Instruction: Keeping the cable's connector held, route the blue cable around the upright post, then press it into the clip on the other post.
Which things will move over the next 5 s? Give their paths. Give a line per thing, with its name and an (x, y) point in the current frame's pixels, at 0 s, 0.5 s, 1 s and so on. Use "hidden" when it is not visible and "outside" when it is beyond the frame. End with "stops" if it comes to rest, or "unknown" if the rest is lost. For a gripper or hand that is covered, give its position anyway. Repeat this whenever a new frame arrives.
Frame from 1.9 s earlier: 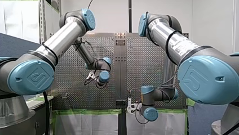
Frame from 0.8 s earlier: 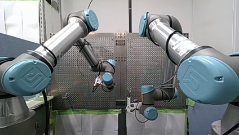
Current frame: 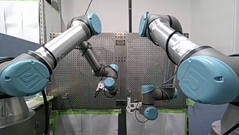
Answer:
blue cable: (103, 96) (104, 97) (105, 98) (105, 98) (105, 98) (105, 97) (106, 97) (106, 96) (107, 95) (107, 93) (108, 92)
robot's left gripper: (115, 92) (118, 99) (121, 100) (122, 100) (122, 100) (122, 100) (123, 97) (123, 96) (123, 95) (124, 93) (124, 92)
robot's right gripper: (137, 104) (137, 104) (137, 104) (137, 104) (137, 104) (140, 102) (144, 100) (144, 98) (143, 96) (146, 91) (149, 96)

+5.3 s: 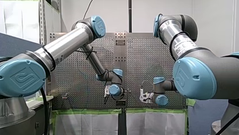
robot's right gripper: (149, 96) (150, 94) (152, 93) (151, 93) (151, 92) (151, 91) (150, 91) (150, 89) (152, 92) (156, 91) (156, 89)

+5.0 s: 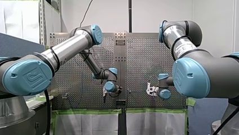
robot's left gripper: (121, 91) (121, 89) (121, 91) (123, 91) (126, 91) (126, 91) (127, 93) (127, 92) (126, 92) (127, 92) (128, 90)

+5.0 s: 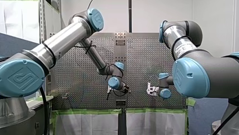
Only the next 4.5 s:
robot's left gripper: (128, 90) (125, 82) (122, 74) (116, 69) (112, 66) (108, 62) (102, 68) stops

